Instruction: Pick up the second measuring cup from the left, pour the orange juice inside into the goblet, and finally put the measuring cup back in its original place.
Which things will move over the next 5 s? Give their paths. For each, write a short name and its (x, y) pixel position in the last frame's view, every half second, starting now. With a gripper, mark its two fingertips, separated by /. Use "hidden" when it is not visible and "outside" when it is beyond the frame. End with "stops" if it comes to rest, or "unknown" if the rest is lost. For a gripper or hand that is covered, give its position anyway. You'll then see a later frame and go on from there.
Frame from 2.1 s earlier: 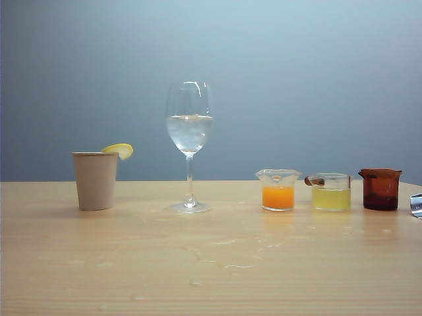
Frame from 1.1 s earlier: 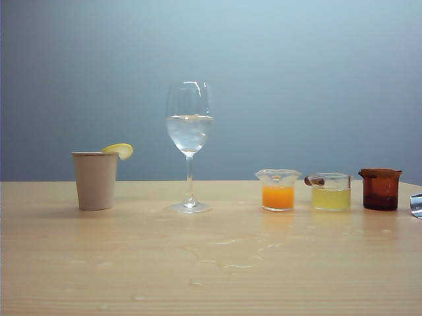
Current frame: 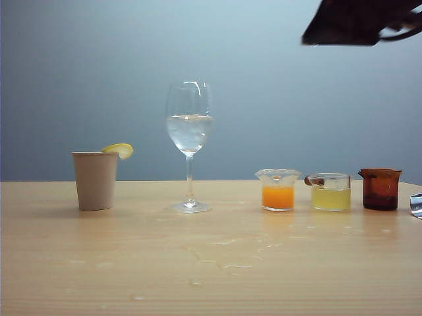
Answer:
robot's right gripper: (305, 39)/(306, 39) (271, 109)/(272, 109) (252, 145)/(310, 155) (260, 175)/(312, 183) (248, 181)/(296, 189) (258, 194)/(306, 201) (247, 192)/(292, 199) (252, 191)/(297, 198) (256, 193)/(293, 199) (260, 192)/(288, 197) (256, 192)/(283, 196)

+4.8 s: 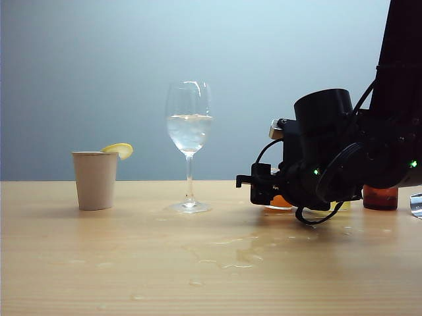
clear double-spout measuring cup: (278, 188) (274, 174) (274, 136) (268, 103) (255, 70) (241, 62) (228, 54) (226, 54) (223, 49) stops
robot's right gripper: (258, 193)/(286, 196) (253, 178)/(281, 182) (254, 142)/(281, 145) (249, 108)/(276, 112) (236, 75)/(261, 79) (223, 61)/(249, 66) (209, 58)/(235, 63) (206, 59)/(232, 64) (203, 54)/(228, 58) stops

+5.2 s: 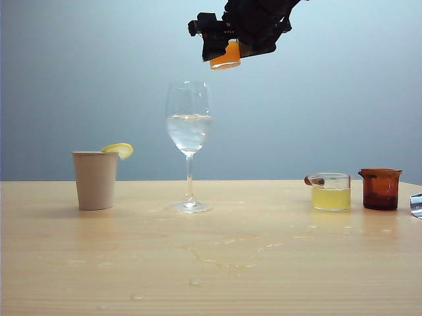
clear double-spout measuring cup: (223, 49) (223, 49) (216, 50) (214, 53) (214, 57) (215, 58) (215, 57) (212, 59) stops
robot's right gripper: (205, 57)/(231, 56) (204, 57)/(230, 55) (202, 57)/(228, 55) (199, 62)/(224, 59) (198, 67)/(223, 61) (202, 68)/(225, 60) (202, 70)/(224, 59) (202, 68)/(223, 55) (200, 72)/(219, 58) stops

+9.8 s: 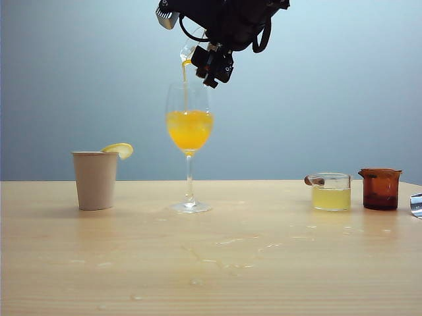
clear double-spout measuring cup: (206, 55) (205, 54) (204, 52) (204, 52) (204, 51) (204, 51) (204, 49) (202, 49) stops
robot's right gripper: (199, 73)/(209, 50) (199, 71)/(208, 47) (199, 71)/(207, 46) (200, 71)/(206, 45) (200, 72)/(205, 45) (201, 72)/(205, 44) (202, 70)/(204, 42) (202, 70)/(203, 42) (197, 69)/(196, 40) stops

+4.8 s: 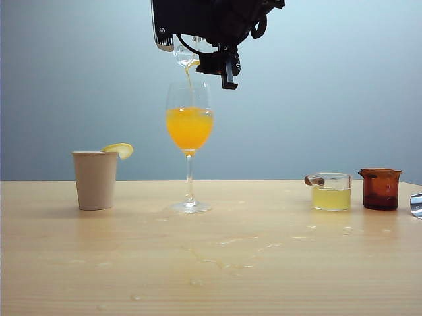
clear double-spout measuring cup: (198, 48) (199, 48) (199, 48) (199, 48) (199, 48) (199, 45) (208, 38) (232, 31) (251, 46) (263, 79) (261, 106)
robot's right gripper: (199, 69)/(196, 40) (199, 69)/(195, 40) (200, 69)/(195, 40) (201, 69)/(194, 40) (201, 69)/(194, 40) (195, 60)/(200, 34) (206, 47)/(225, 31) (227, 39)/(251, 32) (240, 53)/(262, 50) (246, 87)/(270, 86) (249, 116)/(273, 115)

